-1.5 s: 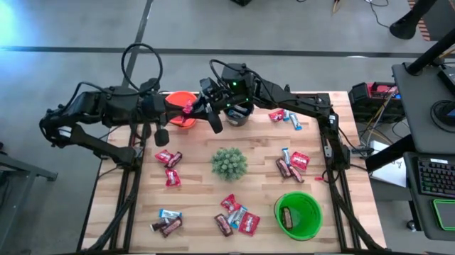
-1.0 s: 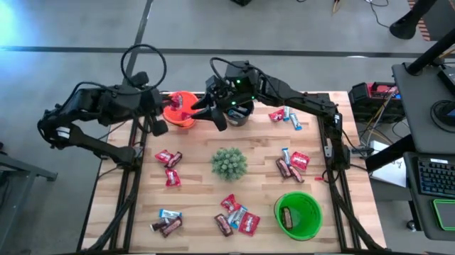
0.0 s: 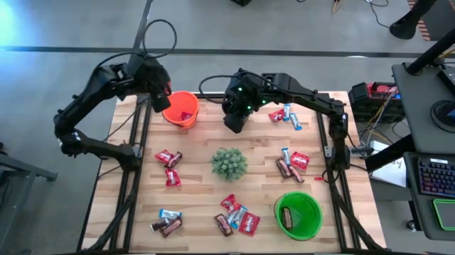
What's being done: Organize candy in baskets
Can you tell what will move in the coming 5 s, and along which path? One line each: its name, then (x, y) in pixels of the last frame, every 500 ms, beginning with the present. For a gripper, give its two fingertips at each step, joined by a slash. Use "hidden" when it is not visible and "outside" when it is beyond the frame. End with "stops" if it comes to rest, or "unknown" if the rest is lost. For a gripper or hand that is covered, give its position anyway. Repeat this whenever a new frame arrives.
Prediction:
red candy packet: (167, 89) (176, 103) (184, 117) stops
robot's left gripper: (165, 84)/(165, 85) (171, 86)/(173, 91) (168, 97)/(169, 103) (168, 110)/(169, 116) (168, 119)/(169, 124) (167, 121)/(168, 126) (162, 129)/(164, 135) (163, 145)/(165, 151) (168, 146)/(172, 152) (170, 149)/(174, 155) (173, 157)/(177, 163)
robot's right gripper: (225, 119)/(229, 112) (229, 118)/(233, 111) (246, 124)/(250, 117) (247, 138)/(252, 130) (259, 147)/(264, 140) (263, 145)/(268, 138) (255, 137)/(260, 130) (262, 122)/(269, 115) stops

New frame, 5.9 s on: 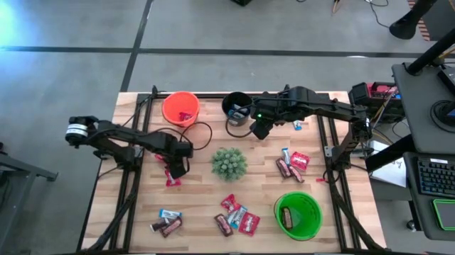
brown chocolate bar: hidden hidden hidden hidden (206, 107) (216, 95) (220, 95) (222, 96) stops
robot's left gripper: (175, 161)/(176, 163) (177, 161)/(177, 161) (185, 151)/(185, 151) (194, 129)/(194, 129) (205, 105)/(205, 105) (215, 95)/(215, 95) (218, 96)/(218, 96) (223, 94)/(223, 94) (225, 93)/(225, 93) stops
robot's right gripper: (264, 120)/(270, 114) (264, 120)/(270, 114) (266, 119)/(272, 112) (276, 106)/(284, 100) (283, 95)/(291, 89) (284, 90)/(292, 85) (245, 98)/(249, 91) (235, 91)/(238, 85) (228, 93)/(230, 87) (224, 93)/(226, 87) (225, 91)/(225, 89)

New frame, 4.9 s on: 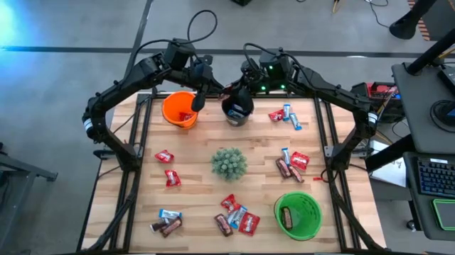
brown chocolate bar: (223, 95) (233, 103) (254, 127) hidden hidden hidden hidden (291, 208) stops
robot's left gripper: (226, 91)/(226, 91) (222, 88)/(222, 93) (211, 90)/(211, 97) (206, 90)/(206, 96) (204, 92)/(204, 98) stops
robot's right gripper: (225, 91)/(225, 89) (232, 96)/(233, 94) (254, 123)/(255, 122) (270, 158)/(271, 157) (289, 186)/(290, 184) (299, 199)/(301, 195) (293, 203)/(298, 195) (263, 183)/(267, 174) (243, 178)/(247, 170) (233, 189)/(237, 183) (233, 199)/(239, 193)

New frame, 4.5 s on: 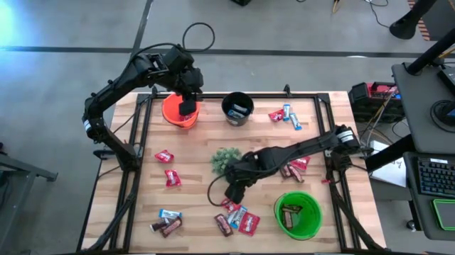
red candy packet: (230, 204) (230, 204) (230, 204) (230, 204) hidden hidden hidden hidden (232, 130) (238, 103) (239, 88)
robot's left gripper: (202, 94)/(202, 100) (201, 93)/(202, 99) (200, 94)/(201, 100) (200, 94)/(201, 100) (200, 93)/(201, 99) (200, 93)/(201, 99) (199, 94)/(199, 98) (200, 90)/(201, 99) (208, 83)/(209, 93) (220, 76)/(221, 86) (224, 73)/(225, 82)
robot's right gripper: (233, 189)/(237, 183) (233, 199)/(239, 193) (226, 204)/(232, 199) (229, 204)/(235, 199) (231, 207)/(237, 202) (231, 208)/(235, 205) (230, 203)/(230, 203) (228, 169)/(228, 169) (232, 130)/(232, 130) (238, 105)/(238, 105) (237, 92)/(237, 92)

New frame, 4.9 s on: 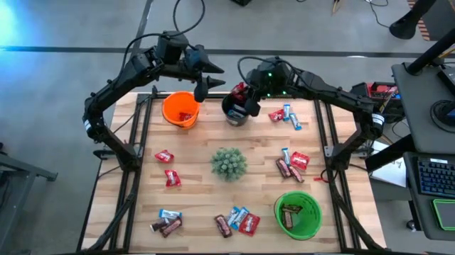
red candy packet: (240, 91) (235, 79) (231, 79) (227, 81) (226, 82) (220, 84) (193, 87) hidden hidden (180, 117) (180, 117)
robot's left gripper: (224, 72)/(225, 82) (223, 74)/(224, 83) (225, 76)/(227, 85) (225, 78)/(226, 83) (226, 80)/(226, 81) (219, 81)/(219, 81) (192, 88)/(192, 88) (176, 90)/(177, 91) (175, 88)/(177, 92) (176, 88)/(179, 93) (185, 101)/(187, 106)
robot's right gripper: (239, 93)/(239, 93) (233, 80)/(234, 80) (226, 81)/(226, 81) (225, 85)/(225, 85) (225, 87)/(226, 85) (225, 90)/(227, 81) (234, 85)/(238, 77) (236, 88)/(240, 79) (237, 89)/(241, 81) (259, 91)/(263, 83) (271, 97)/(277, 91)

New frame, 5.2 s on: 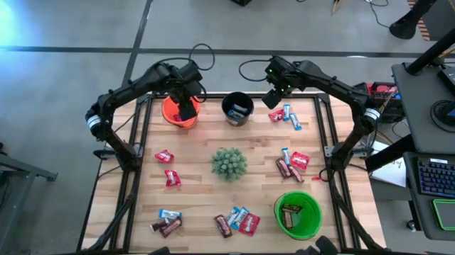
blue and white candy bar: (287, 157) (287, 157) (287, 157) (287, 157) (287, 157) (287, 157) (287, 157) (287, 157) (281, 151) (266, 132) (252, 115)
robot's right gripper: (273, 97)/(279, 92) (278, 103)/(284, 100) (284, 117)/(291, 113) (280, 137)/(287, 132) (285, 152)/(292, 148) (282, 156)/(289, 152) (281, 155)/(288, 152) (285, 153)/(286, 152) (282, 149)/(282, 149) (266, 126)/(266, 126) (249, 107)/(249, 107)

